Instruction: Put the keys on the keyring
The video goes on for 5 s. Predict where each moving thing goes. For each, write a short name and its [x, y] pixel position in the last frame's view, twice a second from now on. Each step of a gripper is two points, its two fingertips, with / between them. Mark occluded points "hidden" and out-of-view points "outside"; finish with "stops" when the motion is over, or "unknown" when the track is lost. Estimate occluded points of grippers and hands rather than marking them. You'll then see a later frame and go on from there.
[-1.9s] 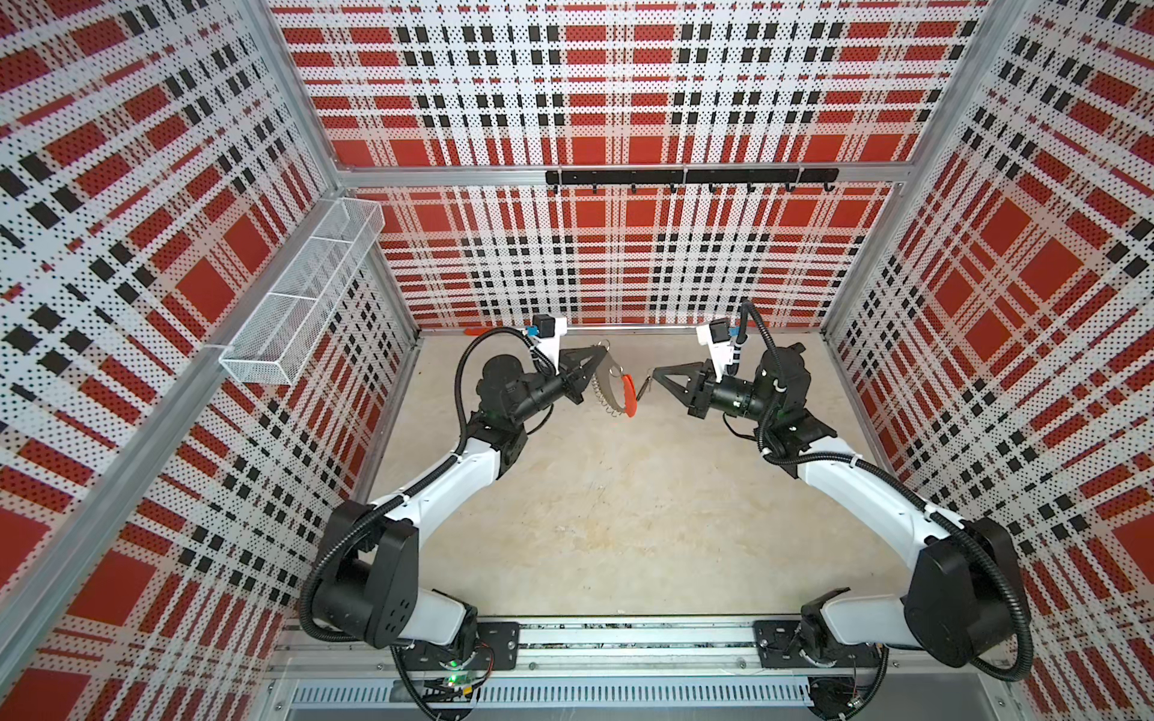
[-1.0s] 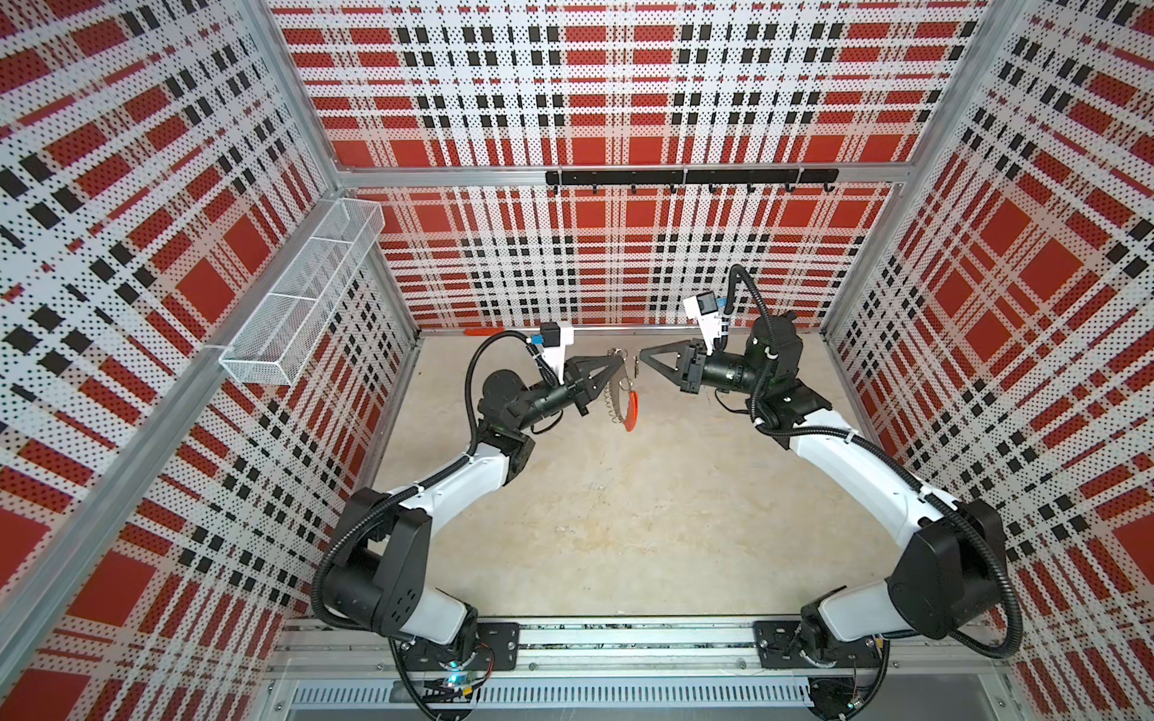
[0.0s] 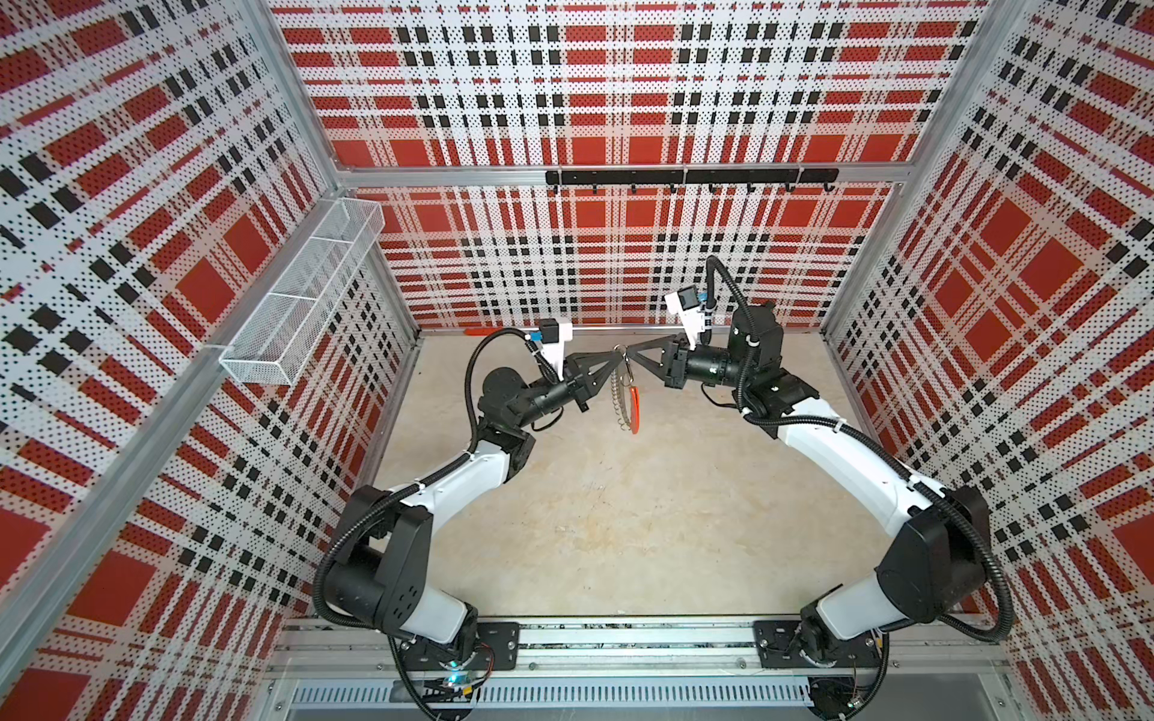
robot's right gripper: [628, 351]/[628, 351] [628, 346]/[629, 345] [631, 349]/[632, 349] [627, 356]/[628, 356] [627, 362]/[629, 362] [644, 336]/[652, 331] [627, 344]/[631, 335] [620, 347]/[622, 342] stops

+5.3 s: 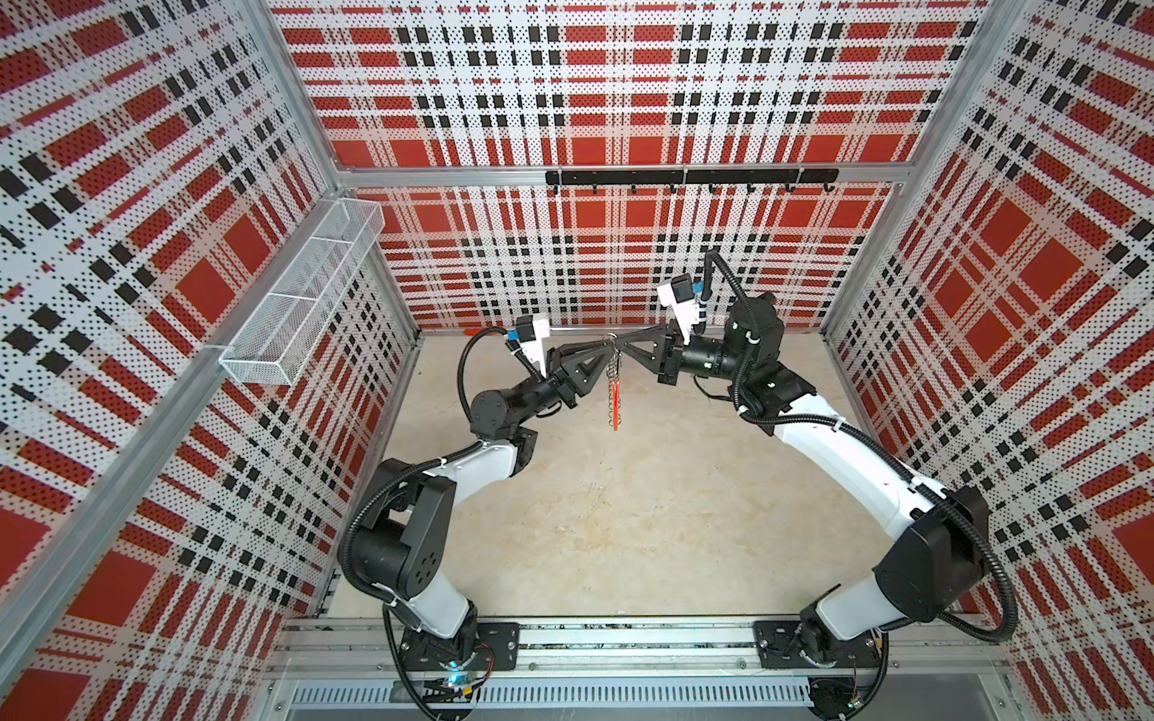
key with black tag: [615, 360] [613, 362] [618, 364] [615, 364] [615, 364] [626, 373] [630, 382] stops
robot's left gripper: [611, 344]/[612, 350] [608, 347]/[608, 347] [611, 349]/[611, 349] [611, 349]/[611, 349] [611, 348]/[611, 348] [604, 351]/[608, 359] [614, 365]/[617, 377] [614, 359]/[616, 373] [614, 362]/[615, 374] [616, 361]/[617, 374] [623, 367]/[623, 369]
robot's right gripper: [617, 342]/[617, 341] [616, 347]/[616, 346] [619, 347]/[622, 341] [618, 349]/[621, 343] [616, 349]/[616, 348] [627, 358]/[628, 357] [631, 366]/[631, 365] stops

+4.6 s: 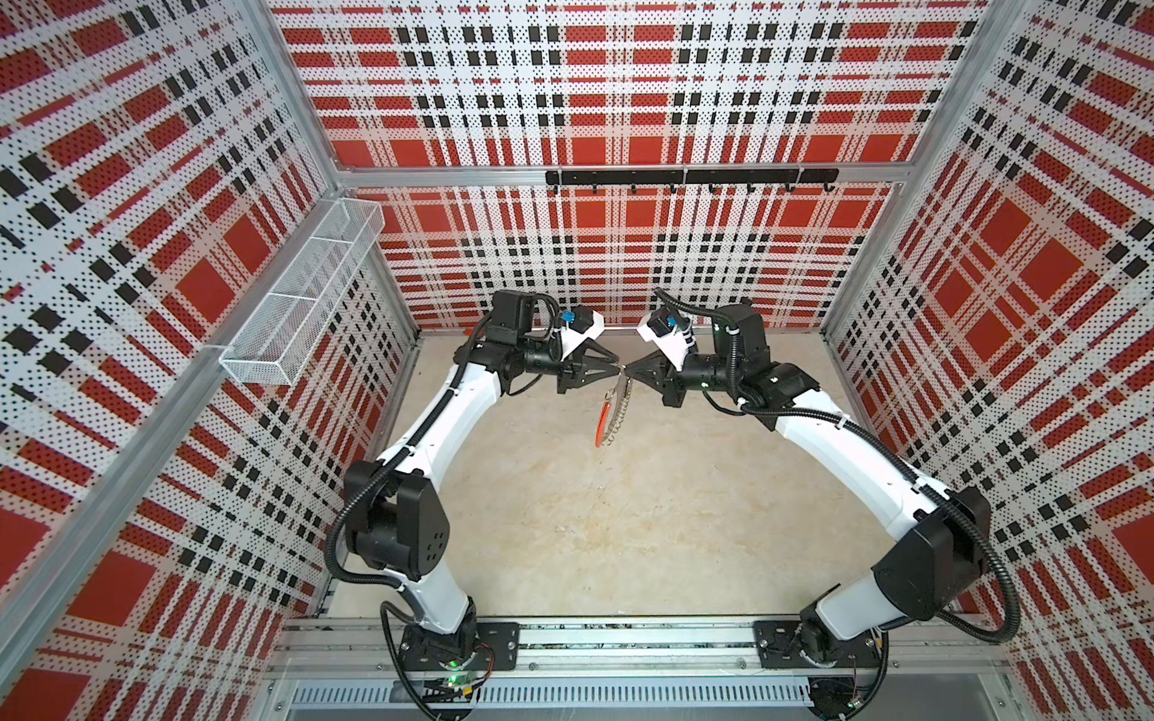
metal keyring with red handle: [613, 407] [616, 407] [617, 403] [611, 392] [616, 380] [615, 384] [614, 386] [612, 386] [619, 386] stops
key with black tag: [624, 386] [625, 386] [626, 381] [621, 365] [619, 354] [621, 356] [622, 357] [622, 357] [640, 357] stops
robot's left gripper: [618, 360]/[619, 371] [623, 369]/[624, 369] [622, 370]/[623, 371] [616, 347]/[616, 348] [613, 338]/[614, 339] [617, 340]/[617, 341] [617, 341]/[617, 341] [616, 342]/[616, 342] [618, 344]/[618, 344] stops
robot's right gripper: [625, 371]/[626, 370] [627, 370]/[627, 369] [628, 371]/[629, 370] [628, 358]/[628, 354] [630, 364]/[632, 357] [632, 348]/[633, 342] [633, 343]/[633, 342] [626, 349]/[626, 349] [630, 333]/[635, 333] [653, 336]/[665, 330] [636, 346]/[643, 336]

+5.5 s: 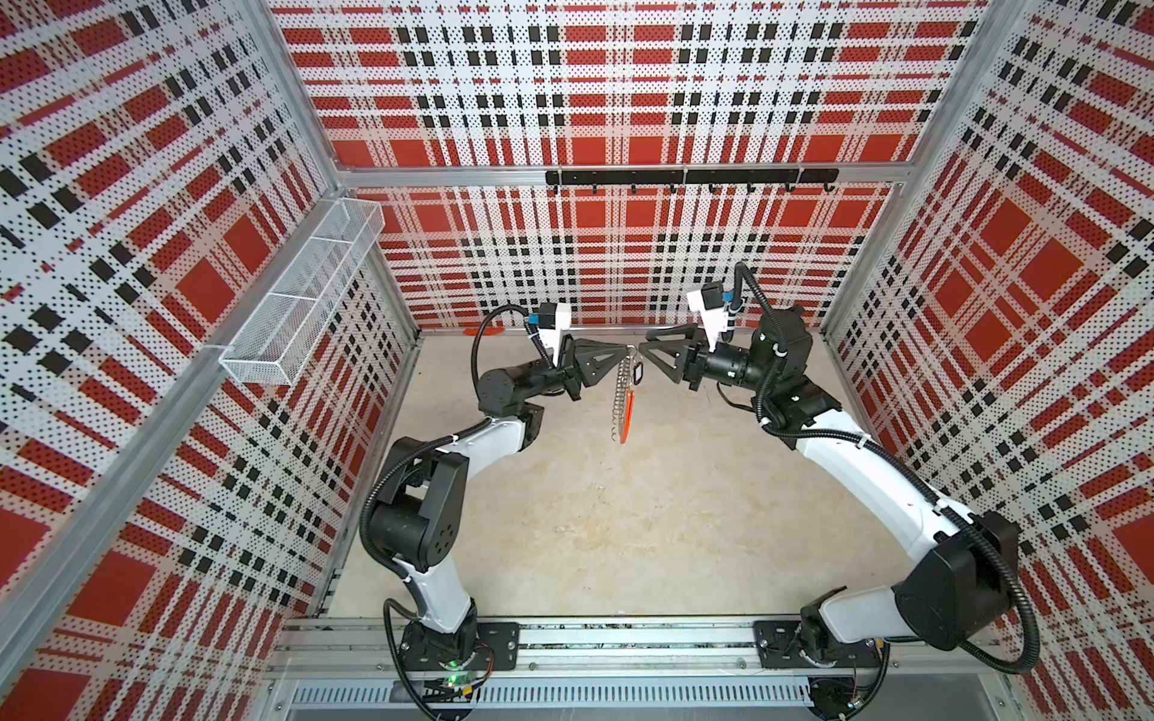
metal keyring with red handle: [624, 397] [622, 391] [633, 391] [631, 398] [644, 401] [646, 403] [645, 402] [640, 402] [642, 399] [633, 383] [635, 371]
key with black tag: [637, 370] [638, 370] [637, 371] [637, 373] [648, 377] [649, 380] [649, 378] [649, 380] [652, 374] [651, 354] [651, 341]
robot's left gripper: [627, 350]/[627, 350] [627, 350]/[627, 350] [628, 348]/[628, 349] [621, 344]/[623, 354] [633, 335]/[636, 349] [637, 349]/[639, 365] [643, 359]/[643, 366] [644, 363]/[644, 363] [641, 362]/[641, 363] [638, 338]/[638, 339] [636, 325]/[636, 326]
robot's right gripper: [640, 348]/[646, 337] [636, 353]/[639, 346] [632, 354]/[633, 352] [636, 354]/[637, 354] [651, 358]/[652, 357] [647, 365]/[648, 364] [645, 365]/[645, 364] [641, 369]/[655, 350] [674, 353]/[680, 344] [667, 346]/[667, 340] [652, 348]/[650, 340]

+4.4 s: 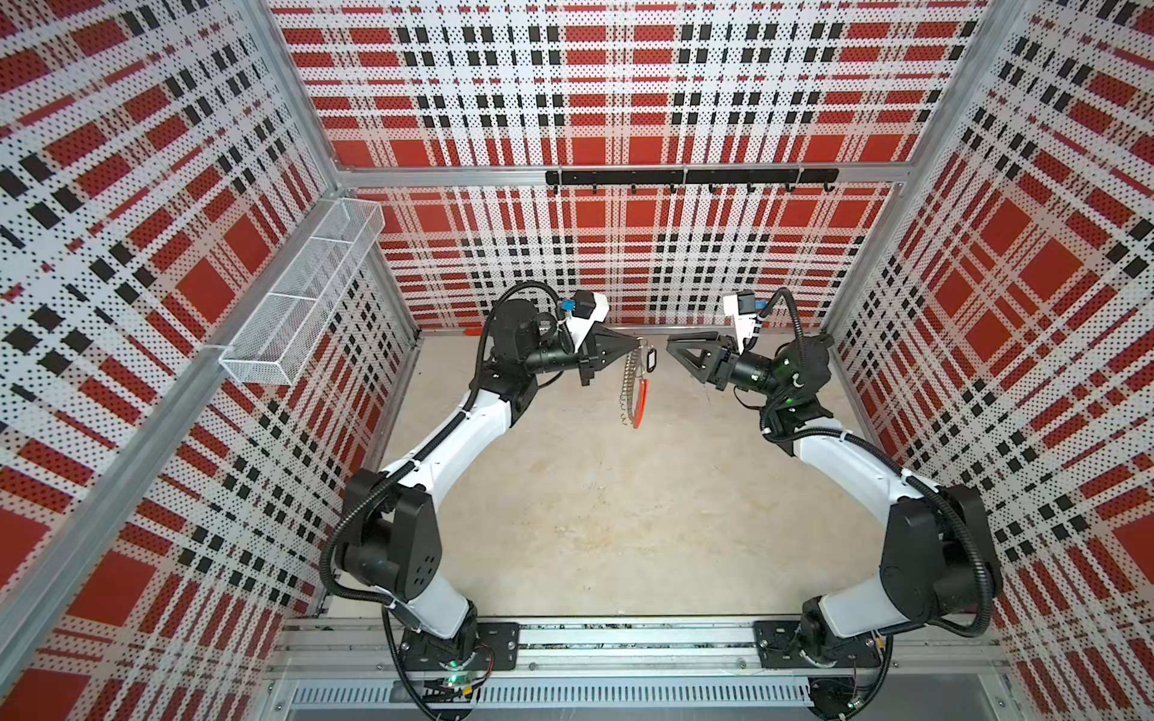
metal keyring with red handle: [633, 386] [634, 374] [638, 367] [615, 350] [622, 355] [637, 367] [640, 371] [644, 375] [642, 375] [641, 385] [641, 391]
robot's left gripper: [637, 343]/[637, 344] [636, 326]/[636, 327] [635, 322]/[635, 323] [636, 319]/[636, 320] [640, 320]/[641, 321] [645, 325]/[645, 326] [647, 329]/[647, 330] [647, 329]/[647, 329] [643, 326]/[646, 336] [641, 343]/[645, 356] [643, 351]/[646, 366]
robot's right gripper: [670, 345]/[671, 339] [652, 349]/[650, 341] [649, 346]/[649, 346] [631, 349]/[631, 348] [656, 357]/[663, 348] [664, 336]/[669, 328] [660, 333]/[662, 325] [651, 331]/[652, 326] [649, 332]/[650, 331] [652, 352]/[653, 351] [650, 354]/[651, 353]

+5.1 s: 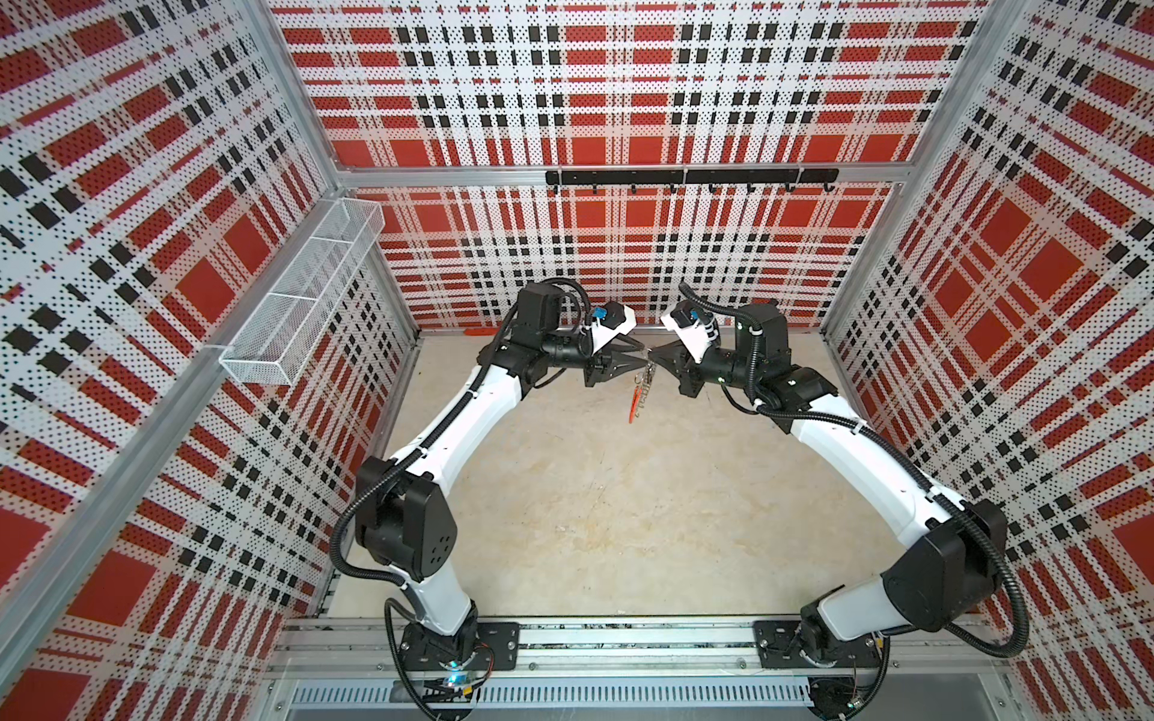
metal keyring with red handle: [642, 389] [637, 393] [643, 394] [639, 388] [638, 378] [637, 369] [624, 358] stops
key with black tag: [649, 373] [646, 375] [644, 371] [647, 363] [649, 351] [647, 339] [637, 335] [643, 336] stops
robot's left gripper: [644, 348]/[646, 364] [644, 348]/[646, 363] [645, 354]/[645, 355] [647, 362]/[647, 363] [641, 332]/[641, 333] [641, 322]/[641, 322] stops
robot's right gripper: [649, 355]/[650, 354] [647, 356]/[648, 355] [647, 356]/[648, 355] [673, 343]/[686, 331] [670, 335]/[671, 332] [654, 326]/[654, 322] [642, 332]/[642, 331] [636, 341]/[637, 341] [670, 327]/[676, 323] [660, 326]/[663, 319] [654, 324]/[654, 323]

